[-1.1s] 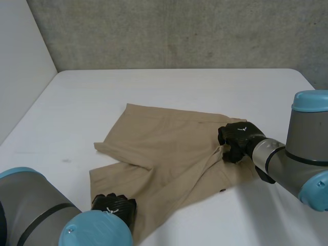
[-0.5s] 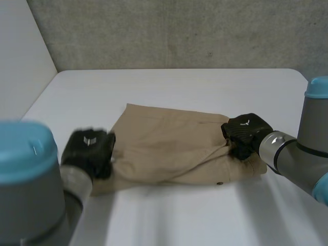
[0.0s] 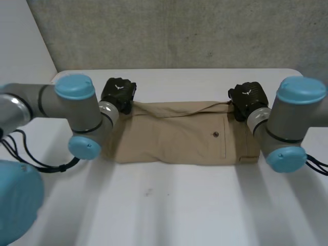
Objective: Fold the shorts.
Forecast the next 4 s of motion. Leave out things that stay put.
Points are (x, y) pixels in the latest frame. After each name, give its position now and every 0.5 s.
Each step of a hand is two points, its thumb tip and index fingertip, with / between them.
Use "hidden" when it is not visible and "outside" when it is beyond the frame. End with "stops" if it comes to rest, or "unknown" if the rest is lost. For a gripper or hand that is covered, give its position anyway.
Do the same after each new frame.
tan shorts: (181, 133) (182, 132) (183, 131) (183, 130) (182, 130) (183, 129) (182, 132) (181, 136) (180, 140)
left robot hand: (129, 108)/(133, 96) (133, 113)/(141, 92) (138, 118)/(149, 87) (136, 108)/(145, 77) (126, 113)/(135, 80) (118, 143)/(130, 104) (125, 151)/(137, 108) (138, 139)/(149, 95) (152, 127)/(162, 82)
right robot hand: (236, 115)/(231, 100) (236, 119)/(230, 95) (236, 124)/(228, 90) (237, 127)/(228, 89) (243, 141)/(234, 104) (248, 154)/(241, 127) (239, 150)/(232, 125) (222, 139)/(213, 106) (205, 128)/(193, 88)

